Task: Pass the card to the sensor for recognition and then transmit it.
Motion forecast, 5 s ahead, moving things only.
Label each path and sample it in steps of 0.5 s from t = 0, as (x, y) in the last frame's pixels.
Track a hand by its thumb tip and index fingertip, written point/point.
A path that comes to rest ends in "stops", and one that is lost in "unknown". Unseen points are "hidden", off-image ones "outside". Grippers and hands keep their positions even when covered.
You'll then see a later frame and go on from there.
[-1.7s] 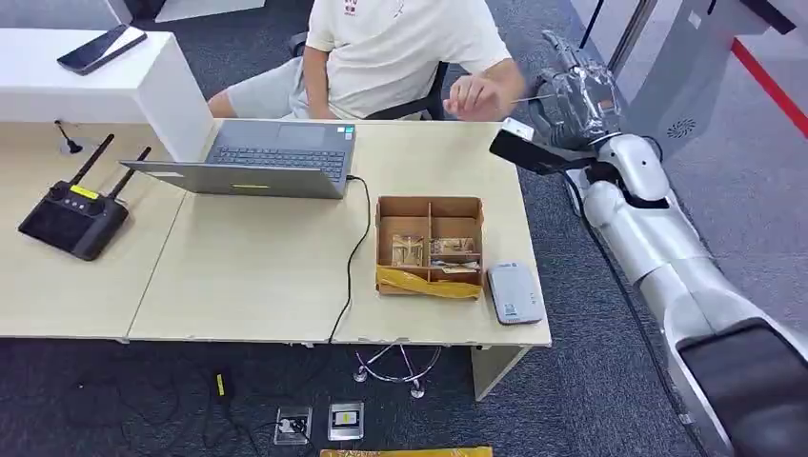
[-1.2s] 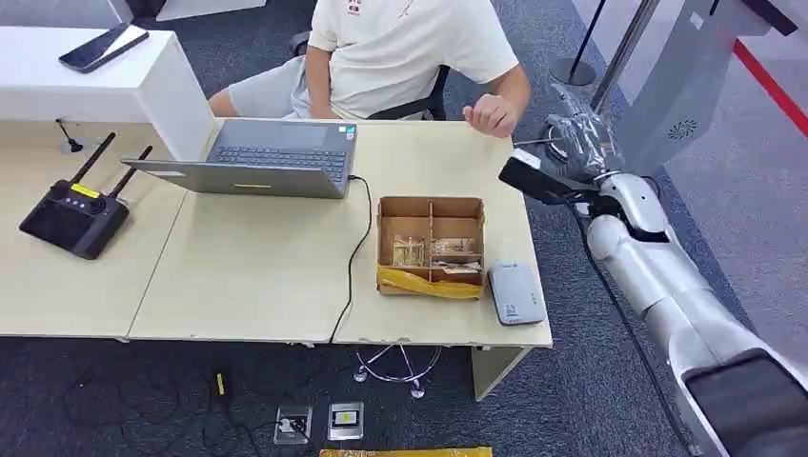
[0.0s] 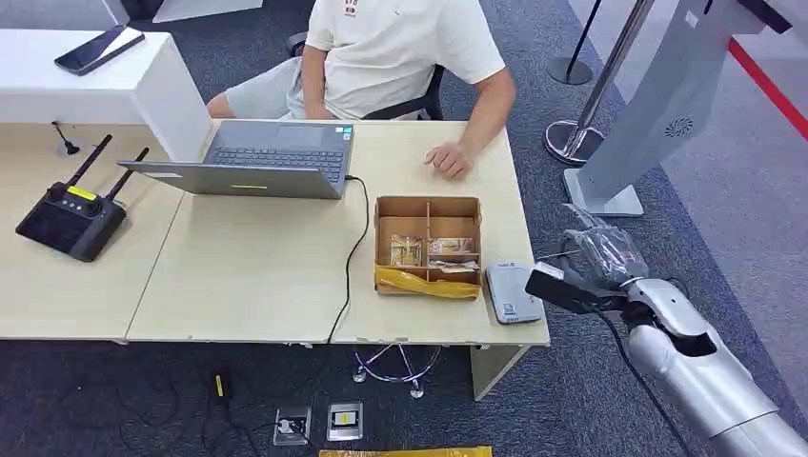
yellow printed card: (558, 255) (522, 278) (495, 295) (492, 289) (508, 273) (504, 283) (501, 284) (498, 286) (514, 271) (540, 250) (543, 262)
right robot hand: (563, 259)/(566, 247) (526, 281)/(525, 271) (498, 298)/(496, 287) (498, 292)/(495, 282) (513, 275)/(509, 265) (509, 285)/(505, 275) (505, 287)/(501, 277) (500, 288)/(497, 278) (514, 274)/(513, 263) (542, 254)/(543, 242) (546, 265)/(548, 254)

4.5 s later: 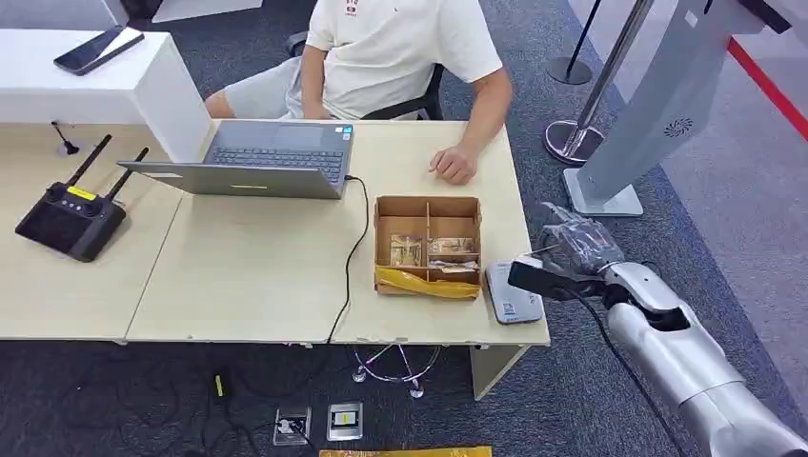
yellow printed card: (542, 250) (543, 262) (545, 275) (553, 267) (536, 254) (526, 229) (518, 198) (509, 166) (500, 133) (445, 153) (412, 179)
right robot hand: (544, 254)/(545, 242) (546, 266)/(548, 255) (548, 279)/(551, 267) (553, 270)/(557, 259) (532, 258)/(535, 247) (526, 233)/(529, 221) (518, 202)/(520, 190) (506, 171)/(509, 157) (495, 139)/(498, 123) (487, 178)/(490, 98) (471, 196)/(489, 119)
human hand: (429, 168)/(437, 173) (429, 169)/(437, 174) (429, 169)/(437, 174) (446, 165)/(452, 171) (477, 174)/(479, 184) (461, 173)/(465, 180) (460, 162)/(466, 167) (469, 148)/(478, 150) (479, 134)/(490, 134) (448, 146)/(445, 160) (419, 173)/(420, 185)

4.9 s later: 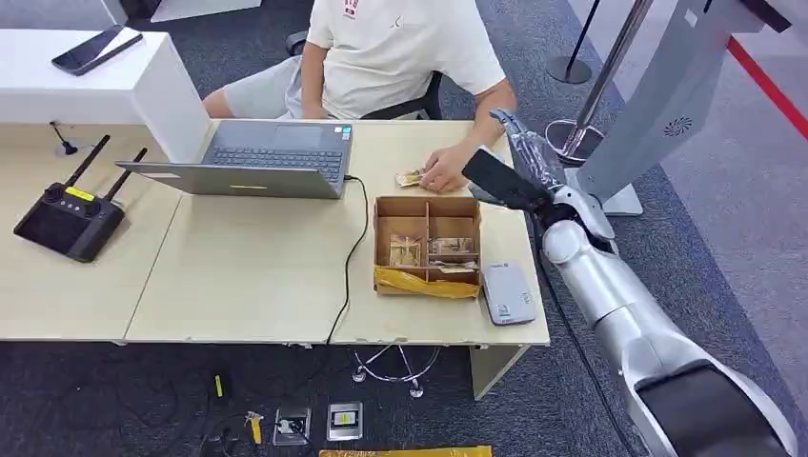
right robot hand: (471, 189)/(490, 112) (470, 215)/(486, 139) (505, 241)/(518, 167) (504, 262)/(524, 195) (504, 283)/(530, 223) (467, 282)/(484, 212) (444, 278)/(454, 212) (442, 275)/(451, 212) (449, 275)/(456, 214) (455, 276)/(462, 216) (460, 272)/(464, 238)

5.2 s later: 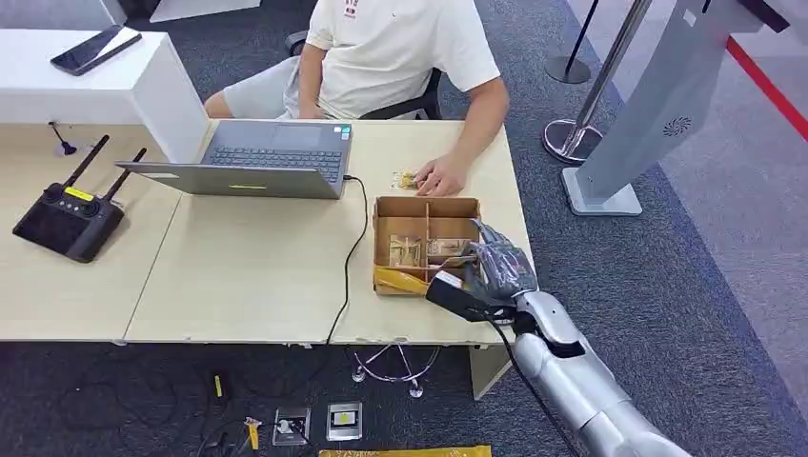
yellow printed card: (457, 261) (459, 260) (460, 261) (461, 261) (458, 260) (456, 258) (454, 258) (454, 258) (455, 258) (456, 259) (458, 243)
right robot hand: (462, 269)/(465, 251) (463, 269)/(468, 250) (464, 269)/(470, 249) (466, 269)/(472, 247) (463, 271)/(469, 239) (461, 273)/(466, 231) (457, 272)/(460, 222) (449, 269)/(449, 211) (449, 266)/(448, 230) (449, 263)/(447, 249) (454, 247)/(454, 233)

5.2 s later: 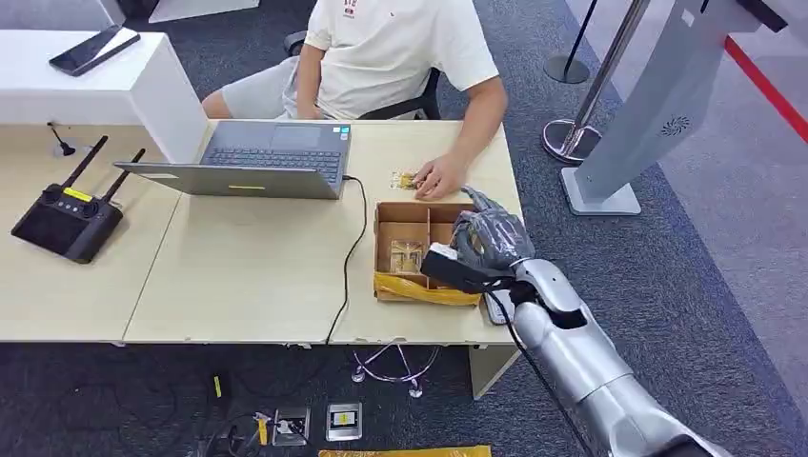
yellow printed card: (460, 237) (491, 154) (494, 92) (465, 132) (437, 172) (435, 184) (452, 177) (454, 240) (453, 251) (451, 261) (452, 264)
right robot hand: (456, 241)/(457, 227) (491, 158)/(489, 145) (502, 91)/(497, 76) (544, 102)/(553, 59) (586, 113)/(608, 42) outside outside outside outside outside outside
human hand: (414, 181)/(418, 197) (428, 167)/(431, 182) (457, 107)/(481, 105) (446, 143)/(463, 148) (435, 179)/(444, 192) (441, 184)/(445, 199) (460, 169)/(460, 182) (464, 227)/(465, 239) (461, 239)/(458, 251) (464, 252)/(462, 272) (479, 258)/(484, 284)

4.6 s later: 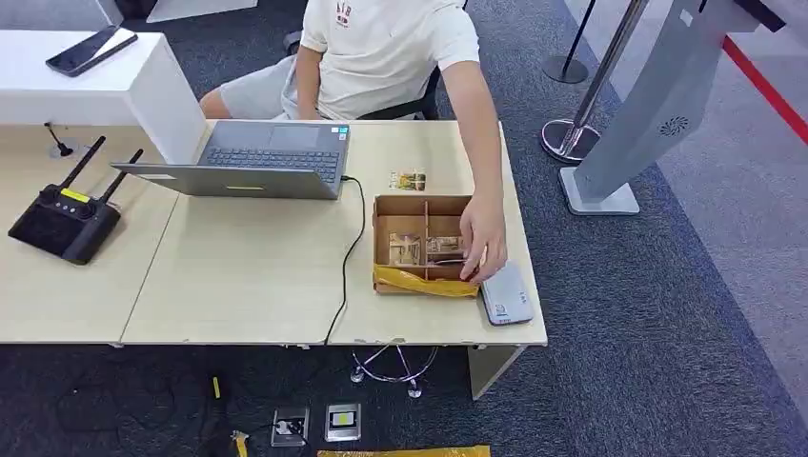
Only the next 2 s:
human hand: (465, 255)/(463, 276) (483, 259)/(489, 286) (497, 258)/(511, 288) (487, 233)/(507, 255) (444, 194)/(457, 199)

